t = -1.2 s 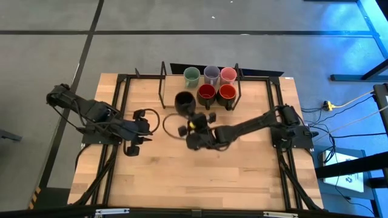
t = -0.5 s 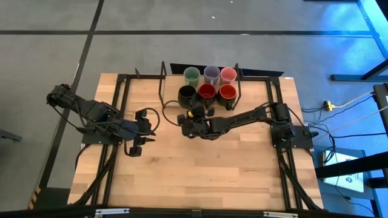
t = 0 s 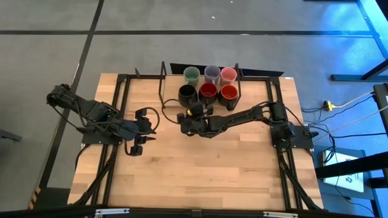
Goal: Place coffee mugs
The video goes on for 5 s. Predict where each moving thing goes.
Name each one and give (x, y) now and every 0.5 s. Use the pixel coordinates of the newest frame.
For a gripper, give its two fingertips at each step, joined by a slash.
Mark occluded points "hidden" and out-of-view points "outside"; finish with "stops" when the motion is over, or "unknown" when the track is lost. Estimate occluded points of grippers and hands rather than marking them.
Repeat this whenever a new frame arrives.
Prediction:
robot's left gripper: (156, 134)/(155, 139) (156, 134)/(155, 139) (156, 134)/(155, 139) (156, 134)/(155, 139) (160, 148)/(160, 148) (158, 134)/(158, 135) (160, 135)/(160, 136) (163, 135)/(162, 136) (164, 133)/(164, 133) (161, 133)/(161, 133) (151, 134)/(150, 135)
robot's right gripper: (189, 103)/(191, 102) (186, 105)/(191, 103) (184, 104)/(192, 102) (184, 108)/(191, 104) (187, 134)/(190, 127) (207, 139)/(207, 139) (237, 135)/(237, 135) (252, 144)/(251, 144) (246, 125)/(246, 124) (243, 120)/(243, 119) (242, 121)/(242, 121)

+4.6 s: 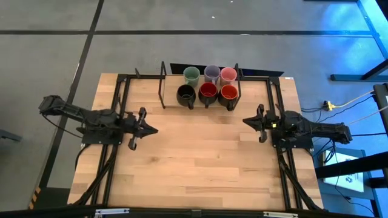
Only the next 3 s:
robot's left gripper: (159, 132)/(158, 132) (151, 133)/(150, 134) stops

